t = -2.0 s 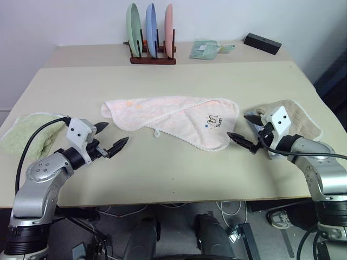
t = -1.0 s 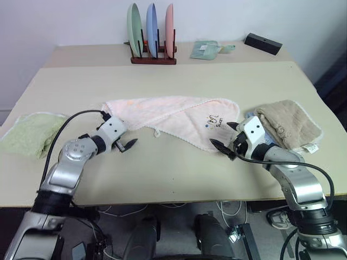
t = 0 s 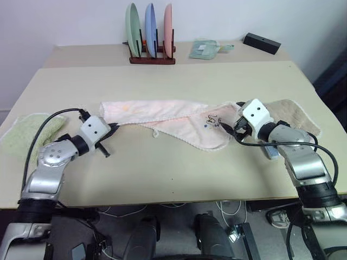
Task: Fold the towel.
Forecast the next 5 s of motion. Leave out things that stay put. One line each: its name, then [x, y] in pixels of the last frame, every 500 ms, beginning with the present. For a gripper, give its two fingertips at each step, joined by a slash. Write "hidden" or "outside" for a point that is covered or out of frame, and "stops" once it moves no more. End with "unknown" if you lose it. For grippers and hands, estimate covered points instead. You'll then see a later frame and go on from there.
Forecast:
pink towel: [176, 120] [171, 122] [169, 122] [165, 124] [161, 127] [162, 131] [162, 130] [162, 125] [163, 125] [165, 125] [167, 125]
left gripper: [118, 123]/[120, 126] [113, 134]/[115, 136] [113, 131]/[115, 134] [101, 129]/[103, 131] [86, 127]/[88, 129] [87, 129]/[90, 131] [101, 120]/[103, 122] [104, 110]/[105, 112] [90, 103]/[103, 110] [129, 114]/[142, 131] [166, 132]/[175, 154]
right gripper: [236, 103]/[220, 122] [232, 100]/[222, 117] [227, 103]/[225, 110] [229, 115]/[230, 119] [234, 129]/[234, 133] [237, 125]/[237, 129] [230, 114]/[229, 118] [226, 109]/[225, 112] [245, 97]/[233, 112] [239, 125]/[222, 132] [228, 136]/[221, 132]

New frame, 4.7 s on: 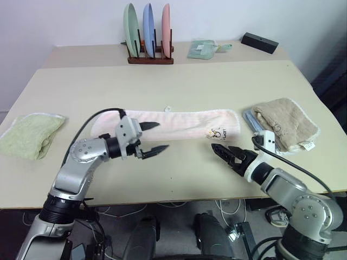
pink towel: [165, 125] [168, 125] [177, 126] [170, 126] [162, 127] [162, 127] [162, 128] [162, 128] [163, 128] [157, 126] [137, 119]
left gripper: [160, 124]/[169, 145] [170, 138]/[178, 160] [168, 140]/[177, 162] [165, 138]/[175, 159] [165, 136]/[176, 158] [154, 137]/[167, 155] [144, 137]/[158, 153] [130, 137]/[144, 147] [126, 133]/[127, 138] [112, 123]/[114, 127] [104, 102]/[105, 104]
right gripper: [228, 147]/[211, 144] [229, 129]/[228, 125] [241, 130]/[239, 128] [207, 113]/[204, 115] [175, 133]/[173, 135] [177, 129]/[175, 131] [180, 125]/[177, 127] [181, 113]/[175, 123] [174, 112]/[165, 139] [176, 127]/[167, 154] [188, 131]/[178, 155]

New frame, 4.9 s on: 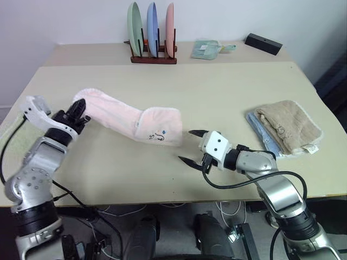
pink towel: [131, 119] [155, 121] [156, 125] [156, 126] [156, 127] [156, 126] [160, 126] [120, 94] [41, 113] [20, 122] [17, 125]
left gripper: [83, 99]/[85, 102] [168, 114]/[170, 116] [172, 128]/[176, 133] [160, 126]/[163, 129] [149, 123]/[150, 125] [110, 118]/[126, 116] [139, 125]/[144, 126] [108, 96]/[110, 98] [36, 122]/[39, 124] [4, 119]/[7, 123] [91, 110]/[109, 119]
right gripper: [188, 132]/[178, 156] [189, 130]/[178, 154] [189, 130]/[177, 151] [177, 128]/[170, 139] [165, 125]/[163, 127] [180, 119]/[170, 139] [184, 122]/[174, 148] [186, 125]/[175, 150] [185, 127]/[175, 153] [187, 127]/[177, 151] [215, 115]/[199, 132]

